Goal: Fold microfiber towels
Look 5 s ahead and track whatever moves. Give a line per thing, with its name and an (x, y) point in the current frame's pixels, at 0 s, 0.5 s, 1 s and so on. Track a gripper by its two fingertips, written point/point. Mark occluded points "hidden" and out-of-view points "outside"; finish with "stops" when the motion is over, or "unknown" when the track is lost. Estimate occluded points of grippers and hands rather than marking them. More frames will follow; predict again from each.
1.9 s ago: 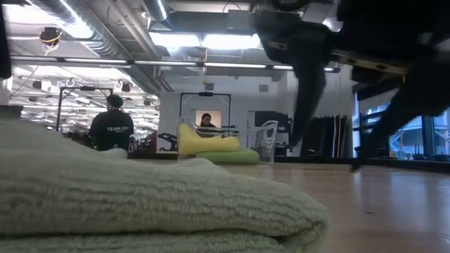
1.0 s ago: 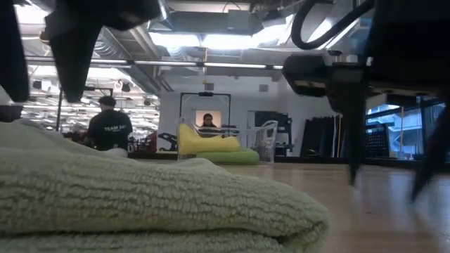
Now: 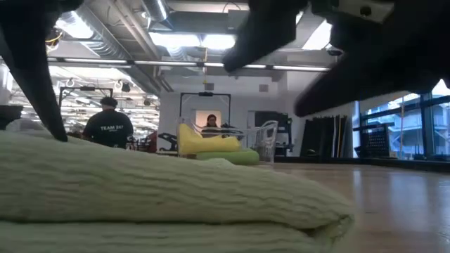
light green microfiber towel: (144, 195) (152, 197) (152, 197) (142, 193) (126, 187) (128, 185) (134, 186) (133, 183) (144, 169) (162, 144) (164, 122)
robot's left gripper: (54, 150)/outside (14, 166)/outside (11, 166)/outside (25, 162)/outside (29, 157)/outside (19, 154)/outside (27, 153)/outside (30, 153)/outside (32, 152)/outside (55, 120)/outside (54, 124)/outside
robot's right gripper: (307, 95)/(233, 57) (314, 197)/(254, 153) (295, 190)/(238, 130) (349, 224)/(263, 147) (255, 243)/(187, 168) (319, 232)/(261, 187) (338, 243)/(280, 199) (306, 226)/(257, 185) (289, 199)/(283, 195) (336, 97)/(332, 96) (366, 27)/(357, 31)

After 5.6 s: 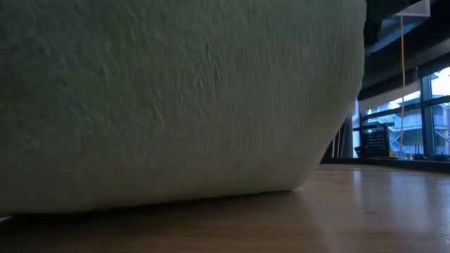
light green microfiber towel: (165, 95) (179, 96) (195, 114) (208, 136) (214, 120) (254, 128) (340, 148) (357, 152) (353, 148) (339, 153) (312, 151)
robot's left gripper: (58, 121)/outside (75, 109)/outside (123, 84)/(49, 149) (168, 36)/(118, 102) (207, 48)/(176, 102) (237, 72)/(221, 118) (291, 115)/(290, 165) (302, 120)/(307, 168) (304, 119)/(311, 165) (306, 110)/(315, 155) (283, 65)/(293, 112)
robot's right gripper: outside outside outside (354, 63)/(352, 65) outside (400, 28)/(396, 31) (378, 66)/(376, 68) (362, 89)/(361, 90) (328, 76)/(327, 77) (284, 106)/(284, 107) (250, 97)/(250, 99)

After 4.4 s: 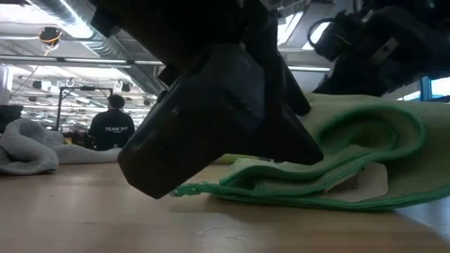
light green microfiber towel: (345, 153) (316, 153) (295, 146) (304, 149) (304, 144) (271, 134) (259, 136) (247, 145) (214, 148) (196, 150) (188, 152)
robot's left gripper: (306, 111)/(316, 156) (288, 73)/(297, 120) (255, 26)/(271, 69) (219, 47)/(269, 6) (210, 126)/(217, 125) (207, 127)/(207, 127) (232, 161)/(232, 161) (257, 148)/(257, 148) (253, 134)/(253, 134) (252, 117)/(252, 117) (257, 111)/(257, 111)
robot's right gripper: (297, 107)/(296, 107) (251, 97)/(250, 98) (244, 92)/(244, 94) (250, 92)/(249, 93) (250, 73)/(249, 74) (250, 59)/(249, 60) (241, 68)/(240, 69) (225, 87)/(225, 88) (185, 97)/(186, 97) (185, 114)/(185, 114) (177, 126)/(184, 129)

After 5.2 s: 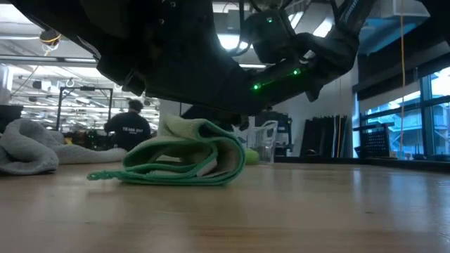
light green microfiber towel: (185, 153) (185, 153) (185, 153) (185, 153) (185, 153) (185, 153) (185, 153) (185, 153) (184, 151) (170, 143) (132, 147)
robot's left gripper: (258, 108)/(259, 107) (237, 80)/(238, 80) (236, 7)/(240, 4) (178, 43)/(188, 33) (191, 63)/(212, 43) (178, 102)/(217, 80) (173, 124)/(215, 106) (179, 142)/(219, 127) (190, 138)/(206, 132) (202, 85)/(202, 85) (113, 109)/(113, 109)
robot's right gripper: (176, 121)/(188, 127) (178, 78)/(188, 86) (280, 68)/(266, 76) (369, 97)/(342, 104) (405, 102)/(366, 110) (417, 92)/(373, 102) (417, 93)/(373, 102) stops

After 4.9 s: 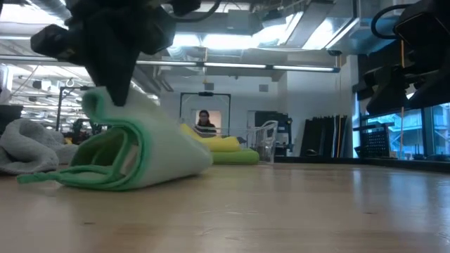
light green microfiber towel: (134, 146) (127, 153) (121, 159) (121, 158) (121, 157) (114, 152) (110, 146) (111, 150) stops
robot's left gripper: (119, 104)/(119, 104) (75, 160)/(75, 160) (80, 161)/(80, 161) (83, 160)/(83, 160) (91, 157)/(91, 157) (83, 149)/(83, 149) (154, 31)/(155, 31) (209, 64)/(209, 64) (79, 113)/(79, 113) (46, 99)/(46, 99) (134, 61)/(134, 61)
robot's right gripper: (418, 96)/(373, 104) (410, 75)/(366, 87) (304, 47)/(293, 53) (201, 68)/(201, 68) (152, 113)/(152, 113) (138, 162)/(138, 162) (139, 165)/(139, 165) (140, 164)/(140, 164) (142, 167)/(141, 167) (137, 106)/(138, 111) (162, 110)/(159, 115)

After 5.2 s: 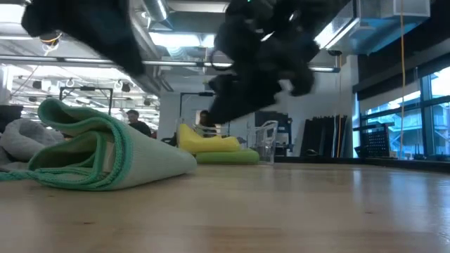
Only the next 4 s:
light green microfiber towel: (109, 150) (109, 150) (109, 150) (109, 150) (109, 150) (109, 151) (120, 153) (129, 154) (130, 154)
robot's left gripper: (143, 73)/(143, 73) (110, 79)/(116, 78) outside (46, 38)/(68, 14) (75, 129)/(102, 110) (97, 155)/(123, 130) (111, 179)/(134, 152) (117, 175)/(137, 148) (119, 173)/(139, 145)
robot's right gripper: (213, 114)/(202, 117) (311, 65)/(294, 105) outside/(270, 11) (436, 69)/(373, 111) (360, 60)/(329, 123) (217, 70)/(227, 133) (161, 108)/(187, 171) (185, 92)/(217, 180) (179, 137)/(212, 196)

